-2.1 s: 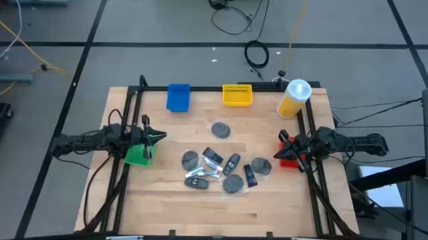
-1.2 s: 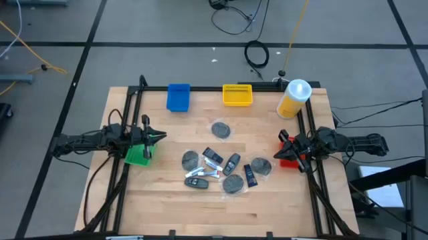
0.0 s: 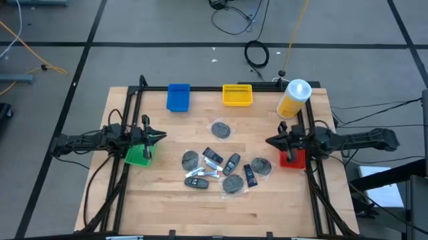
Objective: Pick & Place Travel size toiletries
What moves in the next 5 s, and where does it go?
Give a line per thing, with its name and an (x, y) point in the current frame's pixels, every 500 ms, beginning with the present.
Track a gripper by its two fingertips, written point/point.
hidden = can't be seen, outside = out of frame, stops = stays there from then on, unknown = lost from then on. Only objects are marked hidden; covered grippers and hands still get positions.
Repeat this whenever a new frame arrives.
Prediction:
dark tube with blue cap: (250, 175) (250, 175) (250, 175) hidden hidden hidden hidden hidden (282, 155) stops
robot's right gripper: (264, 143)/(264, 143) (248, 162)/(248, 160) (237, 183)/(237, 174) (244, 185)/(246, 176) (244, 176)/(249, 167) (243, 173)/(246, 166) (243, 174)/(245, 171) (277, 161)/(281, 160) (289, 149)/(293, 149) (288, 144)/(294, 144) (284, 145)/(292, 144)

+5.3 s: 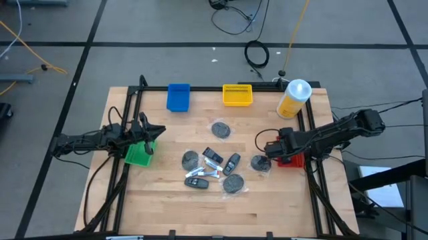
robot's left gripper: (166, 127)/(167, 128) (166, 126)/(166, 127) (179, 126)/(180, 127) (202, 130)/(203, 132) (205, 126)/(206, 128) (212, 130)/(215, 138) (216, 137)/(219, 145) (223, 150)/(224, 159) (219, 152)/(220, 161) (214, 151)/(217, 159) (209, 155)/(212, 163)
robot's right gripper: (280, 145)/(290, 145) (275, 143)/(283, 143) (244, 136)/(248, 132) (235, 153)/(236, 147) (232, 157)/(234, 151) (232, 158)/(233, 152) (234, 159)/(236, 151) (235, 167)/(236, 155) (235, 171)/(233, 157) (232, 169)/(227, 155) (233, 171)/(227, 159)

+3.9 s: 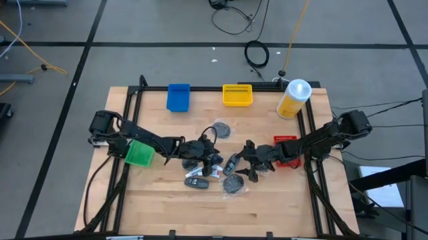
small gray bottle: (231, 164) (231, 163) (230, 163) (230, 158) (236, 134) (240, 109) (239, 103) (237, 97) stops
robot's left gripper: (220, 152)/(222, 161) (216, 151)/(218, 159) (209, 154)/(212, 162) (202, 152)/(205, 160) (197, 145)/(201, 152) (201, 144)/(206, 152) (201, 144)/(205, 152) (202, 142)/(206, 151) (205, 139)/(208, 147) (215, 131)/(218, 140) (222, 129)/(224, 137)
robot's right gripper: (234, 171)/(233, 157) (235, 169)/(230, 155) (233, 172)/(227, 159) (231, 165)/(229, 157) (237, 137)/(239, 129) (241, 105)/(245, 98) (235, 95)/(237, 88) (238, 98)/(241, 89) (232, 105)/(238, 93) (236, 155)/(239, 143) (239, 161)/(242, 151)

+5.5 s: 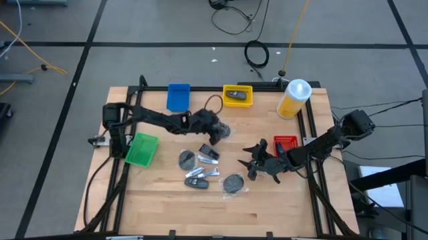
plastic-wrapped gray disc: (221, 130) (221, 130) (221, 130) (223, 130) (227, 135) (230, 144) (230, 148) (232, 146) (232, 145) (231, 145) (228, 142)
robot's left gripper: (218, 122)/(223, 130) (213, 117)/(220, 124) (215, 120)/(219, 126) (217, 123)/(217, 124) (227, 128)/(227, 128) (229, 141)/(229, 141) (230, 144)/(230, 144) (231, 145)/(231, 146) (217, 131)/(219, 140) (217, 138)/(218, 144) (223, 139)/(223, 144)
robot's right gripper: (238, 160)/(242, 150) (238, 160)/(242, 150) (238, 158)/(242, 148) (238, 157)/(242, 147) (242, 152)/(247, 144) (239, 152)/(243, 142) (236, 152)/(238, 145) (238, 149)/(238, 149) (239, 145)/(239, 145) (239, 143)/(239, 143) (236, 139)/(236, 139)

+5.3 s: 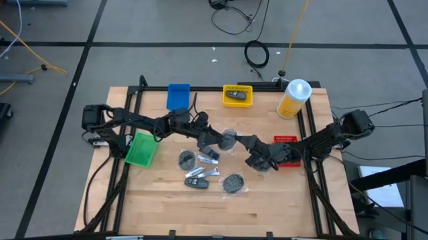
plastic-wrapped gray disc: (227, 140) (228, 141) (227, 140) (226, 137) (224, 134) (217, 124) (194, 102) (177, 92) (179, 96) stops
robot's left gripper: (223, 137)/(223, 142) (222, 131)/(222, 136) (222, 132)/(223, 137) (223, 133)/(222, 140) (224, 131)/(224, 134) (221, 126)/(221, 126) (188, 95)/(188, 95) (180, 91)/(180, 91) (176, 88)/(182, 89) (174, 86)/(180, 90) (195, 117)/(198, 124)
robot's right gripper: (235, 137)/(235, 137) (236, 139)/(236, 138) (234, 135)/(234, 135) (233, 134)/(233, 134) (232, 130)/(232, 130) (234, 134)/(236, 128) (232, 142)/(236, 133) (232, 141)/(236, 133) (232, 141)/(236, 133) (230, 149)/(232, 141) (227, 156)/(229, 147)

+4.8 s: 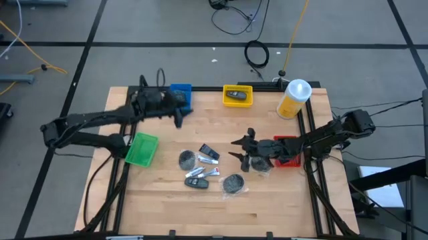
dark tube with blue cap: (209, 152) (209, 152) (209, 152) (209, 152) (209, 152) (209, 152) (209, 152) (209, 154) (210, 150) (213, 153) (216, 161)
robot's left gripper: (191, 105)/(194, 111) (198, 136)/(200, 144) (213, 156)/(212, 165) (213, 164)/(213, 173) (212, 159)/(212, 172) (218, 145)/(219, 156) (213, 145)/(211, 156) (213, 149)/(210, 159) (212, 148)/(211, 153) (215, 154)/(215, 156) (218, 162)/(218, 164)
robot's right gripper: (228, 152)/(230, 143) (226, 164)/(229, 152) (224, 177)/(225, 166) (225, 179)/(226, 168) (227, 181)/(229, 170) (228, 180)/(231, 169) (226, 173)/(229, 162) (226, 175)/(228, 164) (225, 176)/(226, 165) (226, 172)/(228, 161) (227, 170)/(227, 159)

